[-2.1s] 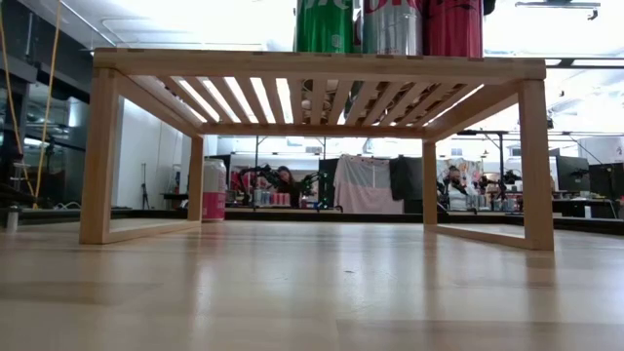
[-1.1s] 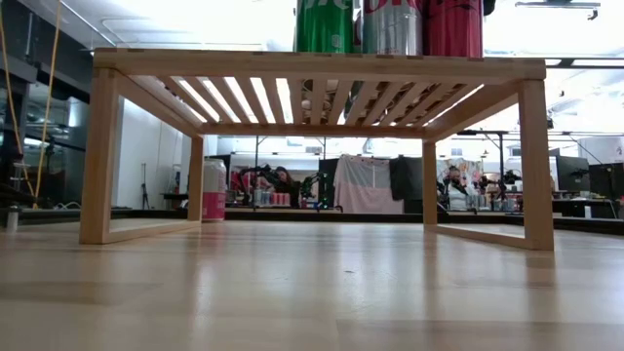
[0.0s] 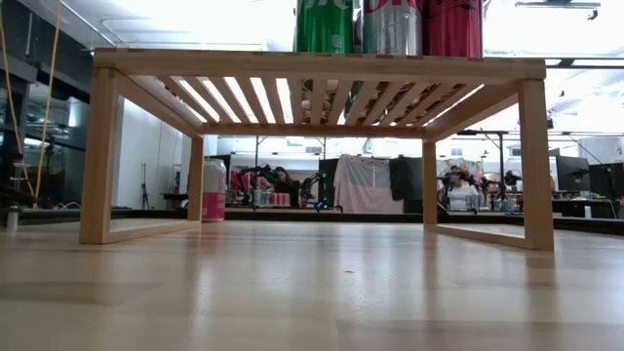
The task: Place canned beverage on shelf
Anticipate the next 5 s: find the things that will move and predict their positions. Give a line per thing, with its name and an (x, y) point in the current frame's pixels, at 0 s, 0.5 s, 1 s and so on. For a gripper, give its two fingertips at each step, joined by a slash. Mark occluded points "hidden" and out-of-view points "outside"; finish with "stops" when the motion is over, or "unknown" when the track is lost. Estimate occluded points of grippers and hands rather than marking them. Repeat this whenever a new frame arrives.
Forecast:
white and pink beverage can: (211, 190) (211, 190) (211, 190) (211, 190) (211, 190) (211, 190) (211, 190) (212, 184) (221, 143) (229, 56) (242, 9)
robot's left gripper: outside outside outside outside (203, 33)/(232, 21) (200, 133)/(231, 131) (191, 164)/(225, 162) (191, 175)/(224, 173) (207, 135)/(230, 129) (212, 56)/(229, 40) (225, 3)/outside

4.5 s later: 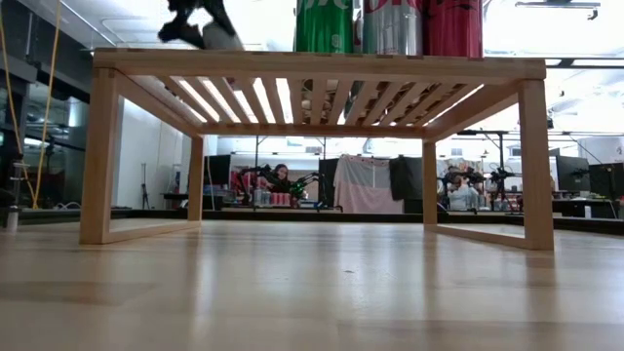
white and pink beverage can: (229, 56) (242, 9) hidden hidden hidden hidden hidden hidden hidden hidden hidden
robot's left gripper: (212, 56)/(229, 40) (225, 3)/outside outside outside outside outside outside outside outside outside outside

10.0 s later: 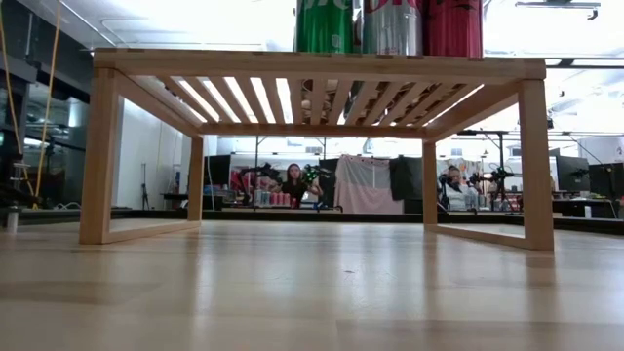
white and pink beverage can: hidden hidden hidden hidden (241, 25) (255, 53) (260, 64) (257, 63) (257, 63) (261, 65) (266, 66)
robot's left gripper: outside outside outside outside (266, 38)/(264, 12) (280, 60)/(276, 40) (280, 67)/(275, 47) (278, 63)/(272, 42) (277, 65)/(272, 45) (281, 71)/(277, 51) (282, 74)/(277, 53)

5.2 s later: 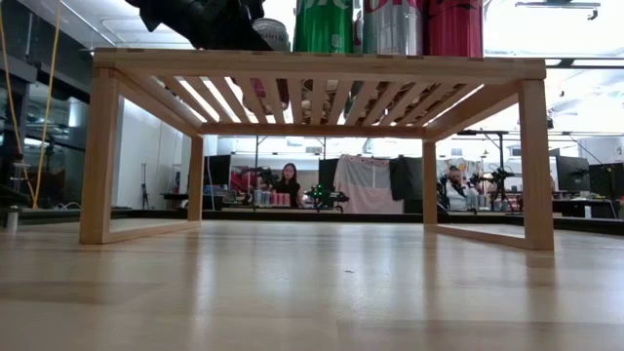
robot's left gripper: (279, 80)/(275, 56) (277, 61)/(270, 32) outside outside outside outside outside outside outside outside outside

